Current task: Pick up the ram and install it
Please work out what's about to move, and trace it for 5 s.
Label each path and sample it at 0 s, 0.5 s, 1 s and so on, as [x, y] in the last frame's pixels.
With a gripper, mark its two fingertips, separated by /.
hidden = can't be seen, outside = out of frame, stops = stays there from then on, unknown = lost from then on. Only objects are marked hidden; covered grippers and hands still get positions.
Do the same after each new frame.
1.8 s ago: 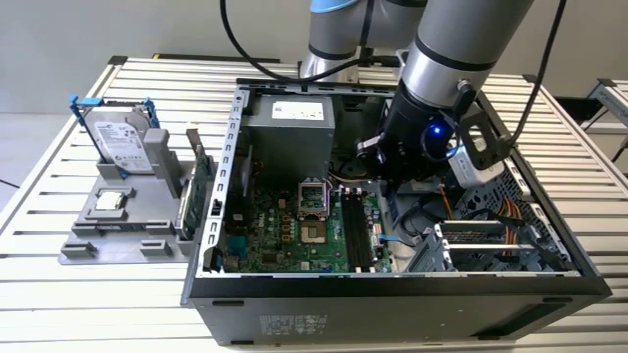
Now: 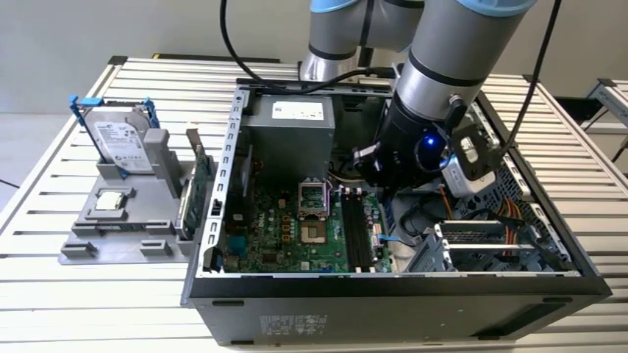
RAM stick: [384, 210] [383, 212] [382, 214] [382, 216] [381, 217] [380, 217] [379, 218] [377, 220] [376, 221] [374, 223] [372, 225]
gripper: [384, 199]/[384, 199] [383, 201]/[383, 201] [382, 204]/[382, 204] [381, 207]/[381, 207] [381, 207]/[381, 207] [381, 208]/[381, 208] [380, 210]/[380, 210] [380, 212]/[380, 212] [378, 214]/[378, 214] [377, 216]/[377, 216] [376, 219]/[376, 219]

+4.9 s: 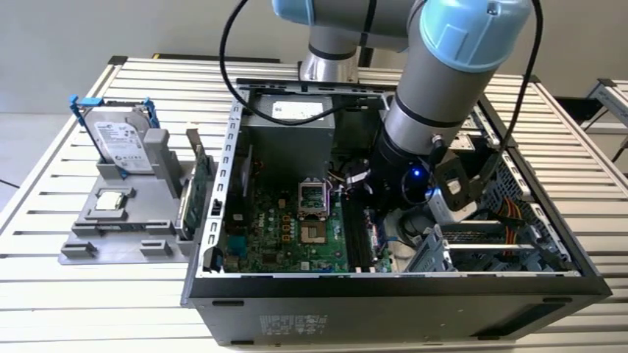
gripper: [376, 219]/[376, 219] [375, 221]/[375, 221] [373, 223]/[373, 223] [372, 225]/[372, 225] [371, 226]/[371, 226] stops

